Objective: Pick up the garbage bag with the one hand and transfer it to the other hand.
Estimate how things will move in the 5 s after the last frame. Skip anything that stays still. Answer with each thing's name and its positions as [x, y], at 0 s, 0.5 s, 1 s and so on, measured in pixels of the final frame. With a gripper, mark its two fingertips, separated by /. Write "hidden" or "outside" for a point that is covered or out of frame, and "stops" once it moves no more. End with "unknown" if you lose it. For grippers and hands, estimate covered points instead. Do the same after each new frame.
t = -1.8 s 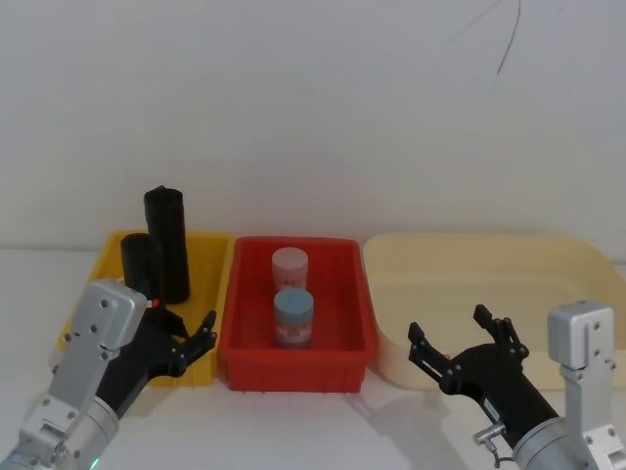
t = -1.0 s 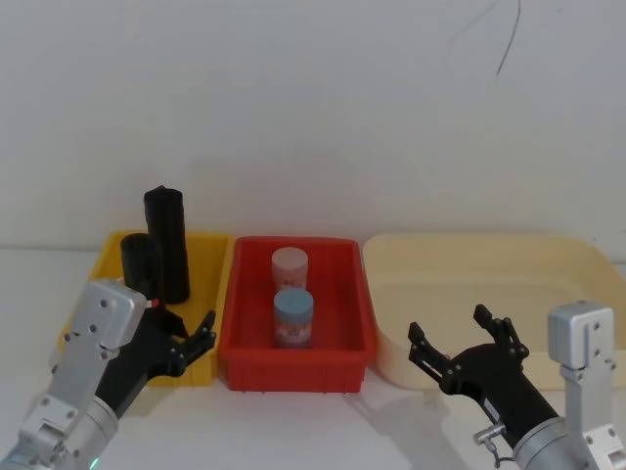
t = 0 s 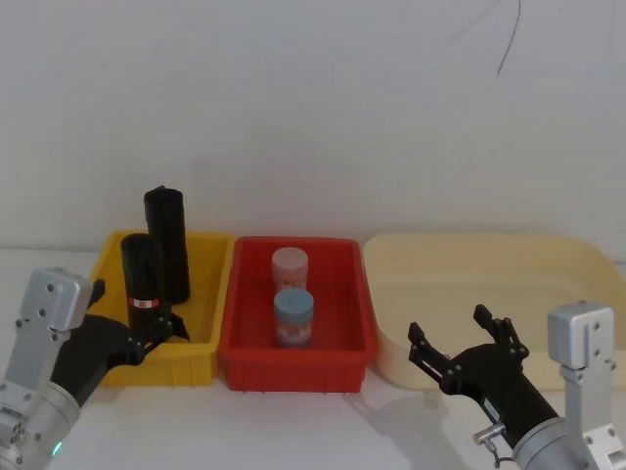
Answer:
black garbage bag roll: [146, 292] [146, 292] [146, 292] [146, 292] [146, 292] [152, 285] [181, 266] [229, 243] [290, 253] [328, 276] [335, 284]
robot's left gripper: [104, 282]/[167, 306] [101, 276]/[164, 296] [100, 268]/[161, 286] [106, 265]/[164, 282] [121, 263]/[170, 278] [144, 259]/[173, 268] [170, 225]/[193, 235] [218, 198]/[239, 209] [300, 215]/[319, 230] [340, 244]/[357, 260] [343, 249]/[360, 265]

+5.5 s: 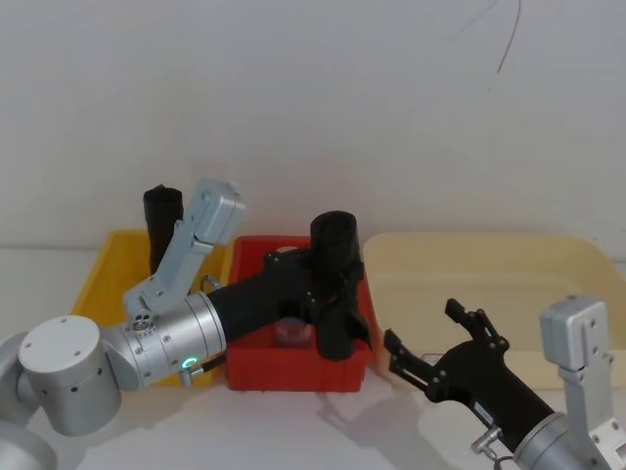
black garbage bag roll: [336, 286] [336, 286] [336, 286] [336, 286] [336, 286] [336, 286] [340, 282] [348, 272] [408, 266] [482, 261] [545, 267]
robot's left gripper: [344, 250]/[361, 266] [344, 250]/[361, 266] [344, 250]/[361, 266] [344, 250]/[361, 266] [344, 250]/[361, 266] [344, 250]/[361, 266] [344, 250]/[361, 266] [341, 247]/[366, 270] [332, 239]/[375, 279] stops
robot's right gripper: [387, 338]/[446, 307] [355, 357]/[410, 317] [352, 358]/[405, 322] [343, 351]/[394, 319] [322, 333]/[372, 300] [301, 326]/[348, 291] [302, 325]/[329, 303] [312, 311]/[339, 290] [359, 277]/[388, 260] [441, 253]/[472, 241] [526, 249]/[569, 237]

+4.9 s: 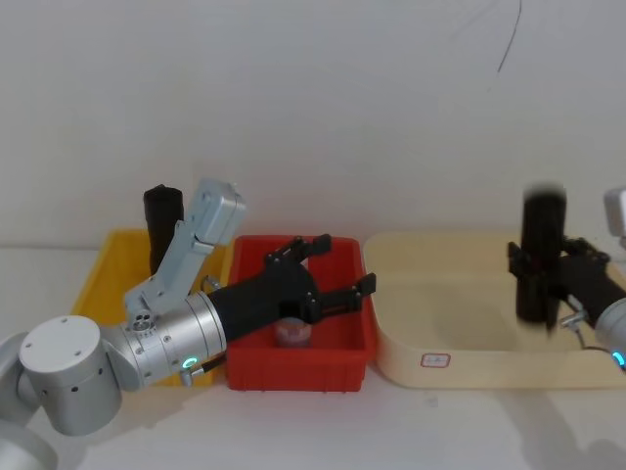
black garbage bag roll: [541, 257] [552, 302] [537, 312] stops
robot's left gripper: [332, 239]/[375, 279] [331, 239]/[374, 279] [295, 231]/[341, 266] [225, 227]/[276, 255] [171, 239]/[226, 263] [153, 246]/[209, 269] [148, 248]/[204, 271] stops
robot's right gripper: [511, 248]/[549, 236] [561, 253]/[623, 236] [541, 241]/[601, 218] [468, 246]/[522, 217] [385, 273]/[432, 239] [319, 294]/[362, 256] [288, 298]/[329, 260] [274, 310]/[312, 272] [271, 311]/[308, 275] [271, 308]/[308, 274] [267, 313]/[304, 281]

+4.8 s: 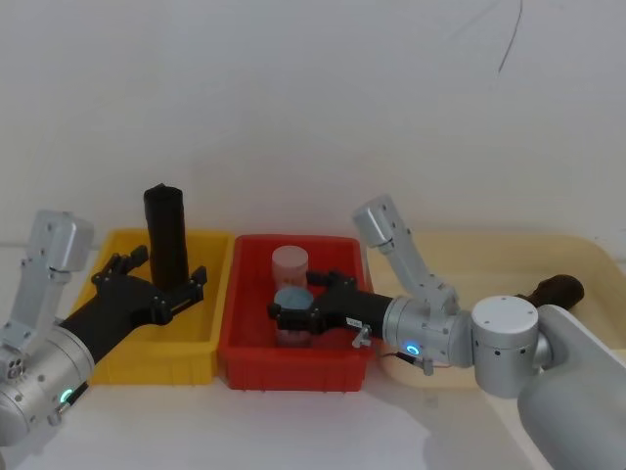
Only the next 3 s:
toothpick jar with blue lid: [293, 317] [293, 317] [297, 304] [322, 254] [390, 232] [452, 277] [474, 322]
robot's right gripper: [268, 310]/[306, 278] [268, 314]/[299, 286] [276, 300]/[300, 278] [300, 237]/[328, 215] [376, 207]/[407, 186] [431, 251]/[465, 231] [433, 273]/[482, 243]

